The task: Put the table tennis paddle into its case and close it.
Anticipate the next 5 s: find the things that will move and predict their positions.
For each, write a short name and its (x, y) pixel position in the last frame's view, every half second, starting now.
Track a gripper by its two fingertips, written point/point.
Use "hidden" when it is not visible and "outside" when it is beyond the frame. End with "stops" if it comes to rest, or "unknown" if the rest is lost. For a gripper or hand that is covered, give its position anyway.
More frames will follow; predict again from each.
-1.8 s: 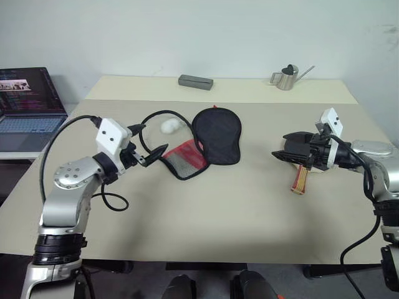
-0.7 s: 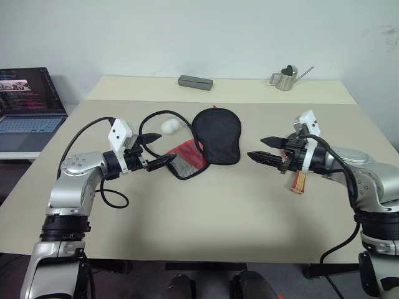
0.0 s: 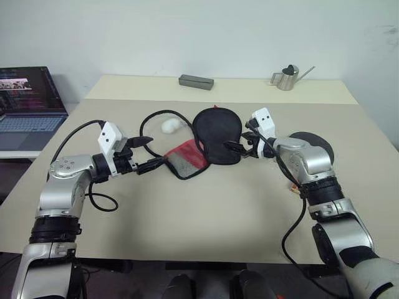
red and black paddle case: (192, 142) (192, 142) (190, 142) (191, 143) (196, 148) stops
left gripper: (154, 139)/(168, 158) (152, 138)/(166, 158) (153, 135)/(168, 156) (153, 138)/(166, 159) (156, 140)/(169, 162) (156, 140)/(169, 162) (157, 140)/(170, 162) (159, 139)/(171, 162) (169, 138)/(179, 161) (185, 137)/(193, 161) (201, 135)/(207, 161)
right gripper: (223, 144)/(240, 135) (229, 151)/(241, 148) (231, 148)/(235, 149) (234, 149)/(237, 150) (238, 158)/(240, 159) (236, 162)/(238, 163) (234, 164)/(237, 165) (230, 164)/(237, 166) (240, 165)/(253, 166) (261, 166)/(278, 165) (281, 168)/(304, 164)

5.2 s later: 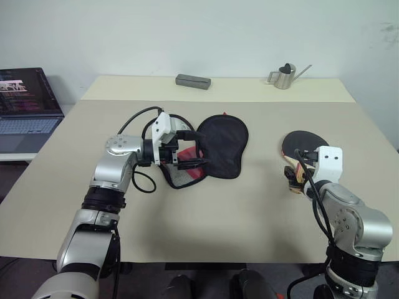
black table tennis paddle: (306, 157) (306, 157) (298, 155) (292, 143) (255, 131) (231, 128) (222, 132) (213, 136) (214, 138) (216, 138) (218, 138)
left gripper: (205, 136)/(211, 161) (211, 138)/(213, 166) (211, 136)/(211, 165) (173, 138)/(180, 162) (163, 138)/(172, 161) (157, 137)/(167, 160) (157, 135)/(167, 159) (157, 133)/(167, 157) stops
right gripper: (286, 168)/(309, 163) (282, 171)/(306, 167) (292, 173)/(301, 171) (286, 163)/(295, 160) (253, 151)/(263, 148) (231, 147)/(241, 144) (224, 152)/(234, 149) (218, 157)/(227, 153) (219, 159)/(228, 155) (221, 158)/(230, 155) (223, 158)/(233, 155)

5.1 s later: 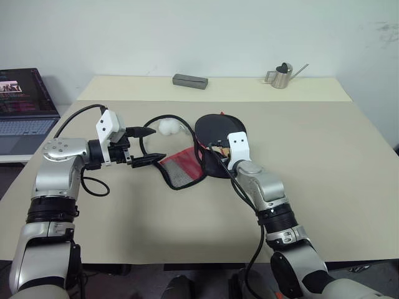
red and black paddle case: (195, 149) (195, 149) (195, 149) (195, 149) (196, 149) (198, 149) (199, 149) (204, 145) (211, 140) (224, 145) (224, 145)
left gripper: (156, 131)/(166, 155) (147, 132)/(159, 154) (134, 134)/(150, 152) (122, 136)/(141, 150) (125, 142)/(138, 150) (132, 145)/(136, 147) (143, 146)/(145, 147) (159, 138)/(161, 140) (178, 127)/(180, 130) (212, 131)/(213, 133) (209, 125)/(210, 127)
right gripper: (223, 158)/(233, 155) (224, 153)/(237, 148) (223, 146)/(242, 139) (223, 140)/(246, 130) (222, 144)/(245, 133) (223, 149)/(244, 137) (224, 148)/(245, 137) (226, 148)/(248, 136) (228, 149)/(251, 136) (234, 151)/(256, 138) (239, 148)/(262, 138)

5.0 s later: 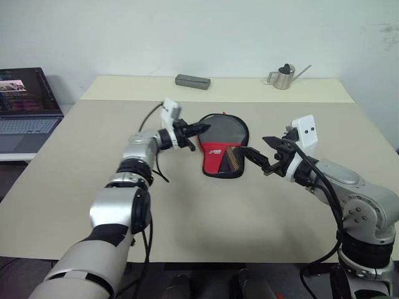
black table tennis paddle: (224, 139) (224, 139) (224, 139) (222, 139) (220, 139) (224, 143) (234, 160) (234, 175) (241, 186) (244, 192) (246, 196)
red and black paddle case: (224, 145) (223, 145) (223, 145) (220, 145) (219, 144) (223, 148) (233, 166) (232, 182) (239, 195) (243, 202) (244, 206)
white zipper charm: (172, 125) hidden (172, 125) (170, 125) (168, 125) (173, 126) (187, 131) (193, 138) (199, 146) (202, 151) (203, 153)
left gripper: (209, 125)/(210, 127) (190, 123)/(191, 125) (174, 129)/(175, 132) (168, 132)/(169, 134) (168, 131)/(169, 134) (171, 140)/(172, 143) (180, 171)/(180, 174) (185, 194)/(184, 196) (185, 197)/(184, 200) stops
right gripper: (239, 148)/(262, 138) (237, 145)/(256, 138) (234, 144)/(250, 141) (231, 147)/(243, 147) (230, 146)/(235, 149) (236, 151)/(240, 153) (248, 169)/(251, 172) (248, 187)/(251, 189) (254, 201)/(258, 203) (257, 208)/(261, 210) (260, 212)/(264, 214)

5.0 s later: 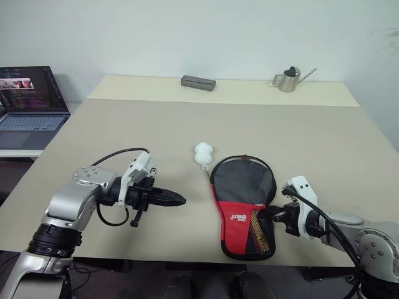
left gripper: (186, 199)/(185, 202) (185, 199)/(185, 202) (187, 199)/(186, 202) (187, 192)/(186, 194) (178, 158)/(178, 160) (173, 148)/(173, 151) (176, 149)/(177, 151) (185, 147)/(190, 151) (191, 147)/(203, 152) (198, 147)/(212, 153) (204, 151)/(209, 154)
right gripper: (260, 212)/(264, 214) (260, 212)/(264, 214) (262, 206)/(273, 204) (260, 196)/(280, 185) (241, 184)/(254, 159) (219, 188)/(231, 165) (219, 195)/(230, 173) (218, 195)/(229, 173) (217, 195)/(228, 174) (217, 195)/(228, 174) (221, 192)/(233, 172)

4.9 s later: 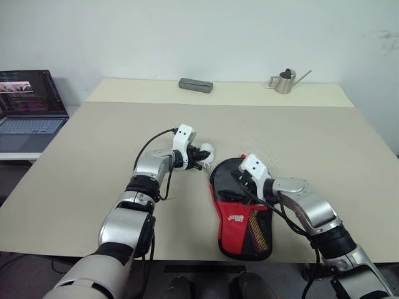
white zipper charm: (206, 153) (203, 158) (208, 154) (207, 154) (212, 151) (223, 145) (233, 140) (241, 139) (252, 142) (259, 149) (251, 150)
left gripper: (204, 150)/(210, 153) (204, 156)/(207, 158) (210, 152)/(212, 155) (208, 152)/(211, 154) (213, 149)/(216, 151) (224, 143)/(227, 145) (234, 137)/(238, 139) (243, 136)/(246, 138) (252, 140)/(255, 142) (258, 142)/(265, 148) (260, 123)/(276, 140)
right gripper: (219, 192)/(231, 173) (226, 189)/(241, 171) (222, 190)/(235, 172) (220, 193)/(232, 174) (221, 195)/(233, 175) (219, 197)/(231, 178) (219, 199)/(231, 179) (219, 200)/(231, 180) (219, 201)/(231, 181) (218, 200)/(230, 181) (215, 200)/(228, 180)

